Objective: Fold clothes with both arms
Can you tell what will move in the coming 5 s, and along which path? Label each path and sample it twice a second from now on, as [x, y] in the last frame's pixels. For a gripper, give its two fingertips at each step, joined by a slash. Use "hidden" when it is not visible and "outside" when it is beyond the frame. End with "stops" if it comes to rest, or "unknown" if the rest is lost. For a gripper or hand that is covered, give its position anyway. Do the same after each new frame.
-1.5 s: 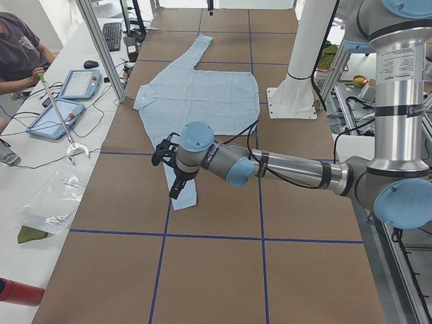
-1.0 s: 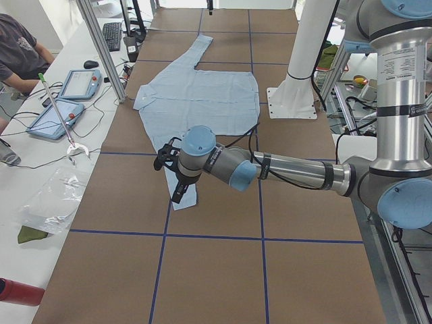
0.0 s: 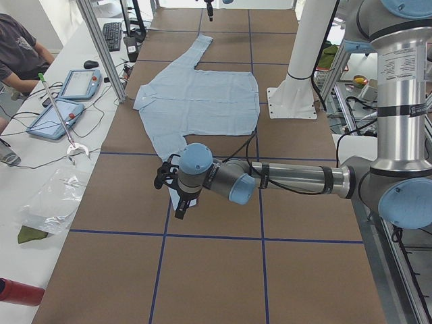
robot's right gripper: [210, 24]/[208, 19] [204, 33]/[202, 27] [202, 38]/[201, 32] [203, 38]/[202, 33] [202, 37]/[201, 36] [197, 35]/[197, 35] [195, 46]/[195, 46] [193, 64]/[193, 64] [182, 82]/[182, 82] [178, 93]/[178, 93] [176, 98]/[176, 97]

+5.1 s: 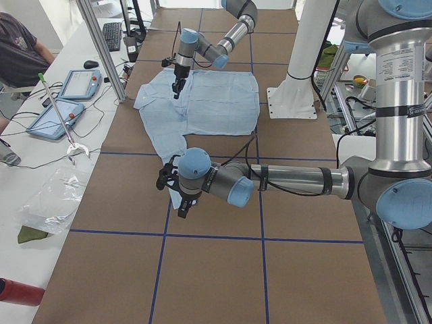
robot's left gripper: [184, 212]/[193, 190] [184, 202]/[193, 182] [175, 208]/[182, 188] [173, 214]/[178, 196] [174, 211]/[179, 196] [173, 209]/[178, 195] [176, 210]/[180, 197] [177, 207]/[180, 201] [177, 192]/[177, 191] [181, 142]/[181, 142] [190, 92]/[190, 92]
robot's right gripper: [176, 99]/[176, 99] [174, 106]/[178, 103] [182, 97]/[188, 93] [192, 81]/[198, 79] [196, 75]/[202, 73] [197, 75]/[203, 72] [197, 75]/[203, 72] [197, 74]/[203, 71] [197, 73]/[203, 70] [198, 62]/[203, 59] [199, 54]/[203, 49]

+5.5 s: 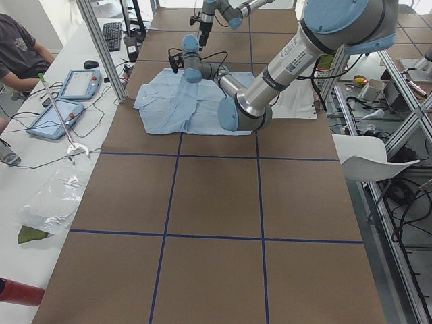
robot's left gripper: [188, 73]/[188, 73] [186, 68]/[186, 68] [187, 67]/[185, 62] [196, 73]/[191, 59] [204, 81]/[199, 67] [204, 79]/[199, 64] [203, 80]/[199, 65] [203, 81]/[199, 66] [203, 81]/[199, 66] [203, 81]/[199, 66] [204, 84]/[200, 70]
robot's right gripper: [201, 52]/[204, 47] [201, 52]/[204, 47] [205, 50]/[208, 45] [219, 54]/[223, 50] [235, 68]/[242, 65] [246, 73]/[253, 69] [249, 75]/[256, 70] [247, 75]/[253, 70] [245, 77]/[251, 72] [245, 76]/[249, 73] [247, 74]/[247, 74]

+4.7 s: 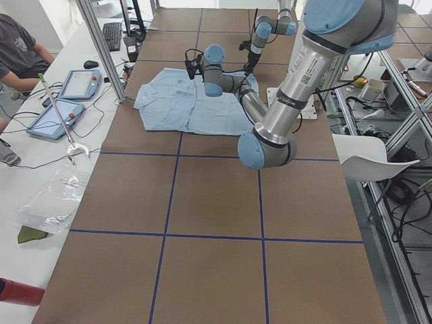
robot's left gripper: [203, 82]/[199, 67] [210, 89]/[205, 76] [240, 114]/[234, 103] [249, 131]/[245, 121] [251, 134]/[247, 126] [251, 135]/[249, 132] [254, 127]/[254, 127] [268, 113]/[268, 113] [262, 99]/[262, 99] [234, 89]/[234, 89] [213, 89]/[213, 89]
robot's right gripper: [245, 76]/[248, 74] [247, 73]/[247, 73] [248, 70]/[248, 70] [248, 70]/[248, 70] [248, 69]/[248, 69] [247, 69]/[247, 69] [247, 69]/[247, 69] [256, 65]/[256, 65] [248, 57]/[248, 57] [231, 47]/[231, 47] [218, 40]/[218, 40]

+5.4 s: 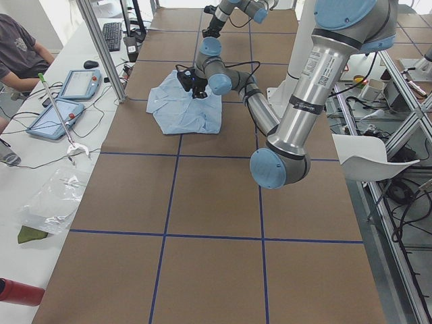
light blue shirt: [187, 101] [186, 101] [185, 101] [184, 101] [184, 101] [184, 102] [184, 102] [184, 102] [184, 102] [201, 96] [219, 90]
robot's left gripper: [193, 98]/[193, 98] [173, 114]/[173, 114] [161, 121]/[161, 121] [158, 125]/[158, 125] [158, 124]/[157, 123] [160, 124]/[159, 121] [161, 125]/[159, 122] [161, 127]/[160, 123] [161, 127]/[160, 124] [163, 124]/[162, 121] [173, 120]/[171, 117]
robot's right gripper: [204, 46]/[204, 46] [190, 54]/[190, 54] [178, 61]/[178, 61] [175, 64]/[175, 64] [170, 67]/[174, 66] [183, 65]/[189, 65] [201, 67]/[208, 66] [206, 71]/[212, 69] [209, 71]/[210, 71] [218, 69]/[218, 69] [255, 70]/[255, 69]

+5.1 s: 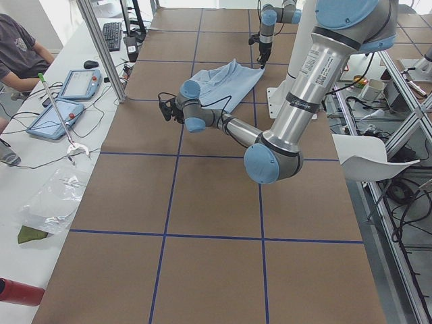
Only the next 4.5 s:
light blue shirt: [223, 89] [227, 89] [232, 89] [234, 88] [233, 88] [232, 89] [218, 96] [204, 103] stops
robot's left gripper: [176, 120]/[174, 116] [199, 116]/[197, 112] [222, 118]/[219, 113] [231, 120]/[227, 114] [229, 120]/[226, 115] [222, 118]/[222, 118] [188, 119]/[188, 119] [157, 114]/[157, 113] [166, 118]/[164, 113] [177, 125]/[176, 119]
robot's right gripper: [262, 69]/[263, 69] [277, 69]/[280, 66] [247, 62]/[256, 58] [229, 55]/[239, 53] [227, 57]/[236, 54] [226, 58]/[236, 55] [225, 58]/[235, 55] [223, 59]/[233, 57] [222, 70]/[231, 67] [234, 82]/[235, 73]

